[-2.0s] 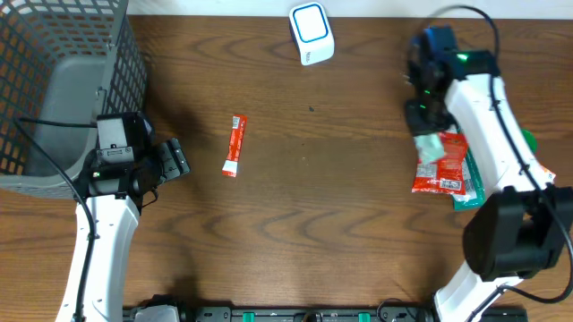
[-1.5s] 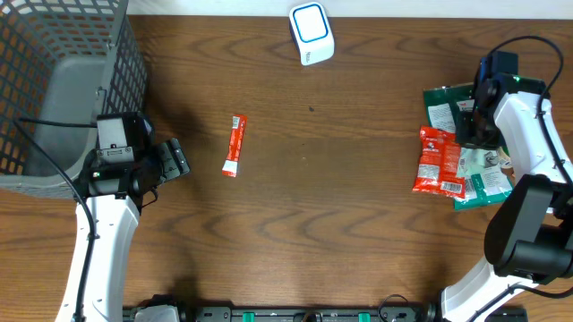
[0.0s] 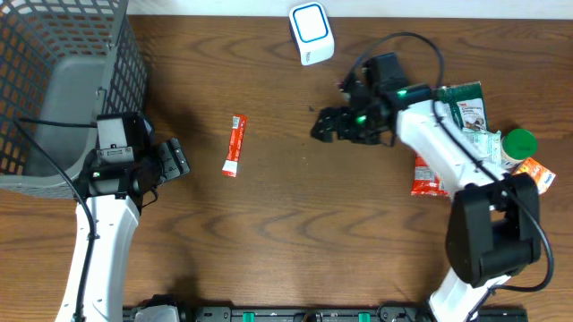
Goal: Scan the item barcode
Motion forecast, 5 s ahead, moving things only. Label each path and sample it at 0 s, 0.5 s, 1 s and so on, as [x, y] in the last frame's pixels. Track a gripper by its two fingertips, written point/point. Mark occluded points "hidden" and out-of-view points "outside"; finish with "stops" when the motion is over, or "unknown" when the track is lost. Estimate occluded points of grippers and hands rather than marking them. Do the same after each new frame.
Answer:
red stick sachet: [235, 145] [236, 145] [237, 146] [238, 146] [241, 145] [244, 145] [244, 145] [253, 151] [270, 163] [274, 165] [274, 165]
robot's left gripper: [143, 167]/[179, 155] [192, 156]/[194, 155] [213, 148]/[234, 146] [232, 158]/[247, 156] [255, 182]/[268, 179] [220, 132]/[242, 127] [222, 137]/[239, 133] [244, 142]/[247, 141] [263, 166]/[275, 161] [202, 159]/[227, 150] [161, 172]/[196, 155]
robot's right gripper: [311, 133]/[344, 136] [302, 137]/[336, 136] [305, 136]/[340, 135] [307, 135]/[344, 134] [307, 135]/[344, 134] [308, 136]/[344, 134] [309, 135]/[347, 133] [310, 135]/[347, 133] [313, 140]/[345, 135] [289, 157]/[317, 146] [259, 183]/[286, 164]

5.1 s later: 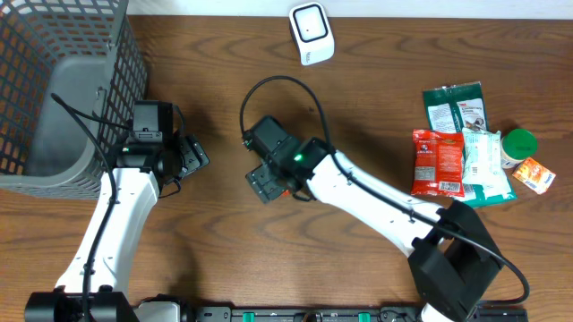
robot's right gripper: [257, 184]/[284, 166] [257, 185]/[283, 166] [269, 187]/[282, 177] [271, 182]/[281, 175] [278, 181]/[278, 181] [270, 165]/[270, 165] [271, 173]/[280, 168] [272, 185]/[283, 177] [275, 184]/[286, 176] [281, 182]/[281, 182] [278, 181]/[278, 181]

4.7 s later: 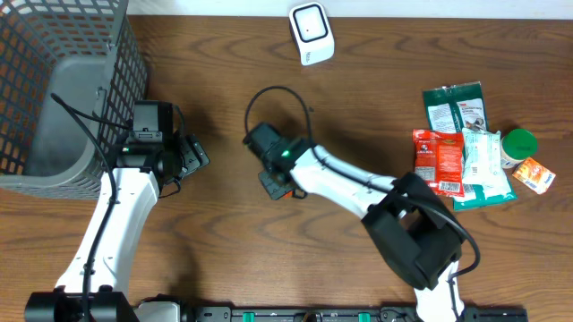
red stick sachet: [274, 169] [263, 167] [266, 168] [279, 173] [279, 177] [273, 180] [273, 180] [273, 180] [273, 179] [276, 166] [278, 153]
robot's right gripper: [281, 181]/[281, 181] [269, 180]/[269, 180] [272, 177]/[272, 177] [283, 191]/[283, 191] [287, 189]/[291, 189] [286, 184]/[295, 186] [281, 179]/[296, 176] [267, 194]/[284, 185] [268, 195]/[284, 187] [276, 191]/[276, 191] [283, 163]/[283, 163]

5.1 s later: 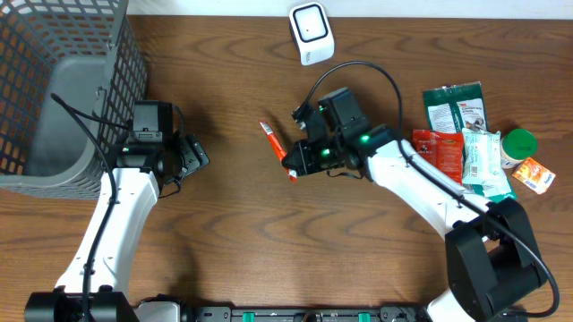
red stick sachet: [278, 151] [270, 150] [257, 142] [247, 141] [236, 158] [233, 181] [234, 182] [226, 182] [227, 180] [227, 178] [235, 177]
robot's left gripper: [161, 172]/[196, 155] [201, 152]/[233, 139] [244, 124]/[261, 122] [252, 124]/[255, 123] [233, 148]/[234, 147] [226, 166]/[228, 165] [225, 166]/[226, 166] [220, 170]/[221, 169] [227, 172]/[228, 170] stops
robot's right gripper: [283, 162]/[283, 162] [275, 161]/[275, 161] [258, 150]/[258, 150] [256, 151]/[258, 149] [269, 159]/[283, 153] [263, 171]/[285, 156] [249, 185]/[272, 168] [243, 185]/[266, 166] [240, 192]/[254, 178] [239, 195]/[252, 180] [246, 189]/[246, 189]

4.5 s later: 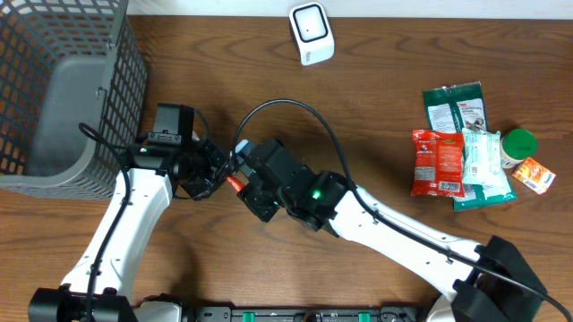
red stick sachet: [227, 178] [235, 177] [242, 176] [255, 176] [272, 176] [284, 175] stops
robot's left gripper: [229, 172]/[230, 171] [229, 172]/[230, 171] [218, 168]/[238, 144] [198, 163]/[221, 136] [191, 164]/[219, 142] [182, 167]/[212, 145] stops
robot's right gripper: [239, 195]/[252, 180] [246, 189]/[246, 189] [243, 186]/[243, 186] [275, 180]/[275, 180] [286, 197]/[287, 197] [280, 192]/[304, 184] [286, 176]/[308, 167] [276, 158]/[277, 157] [270, 167]/[271, 167] [270, 166]/[275, 163] [267, 152]/[268, 151]

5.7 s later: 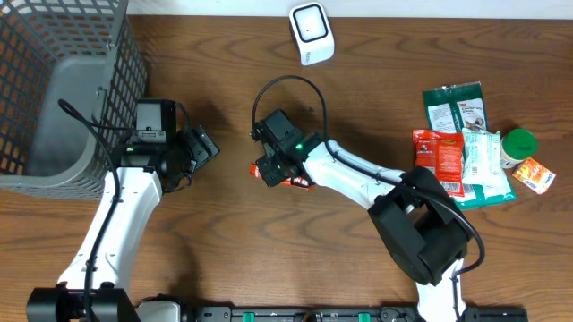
red stick sachet: [280, 177] [280, 178] [280, 178] [280, 178] [280, 178] [279, 178] [291, 139] [307, 91] [324, 42] [313, 30] [312, 23]
robot's right gripper: [267, 168]/[268, 168] [260, 168]/[261, 167] [256, 176]/[259, 174] [270, 169]/[283, 155] [287, 183]/[297, 167] [292, 193]/[302, 177] [296, 184]/[296, 184] [313, 150]/[313, 150] [345, 73]/[345, 73] [324, 58]/[324, 58] [321, 50]/[321, 50]

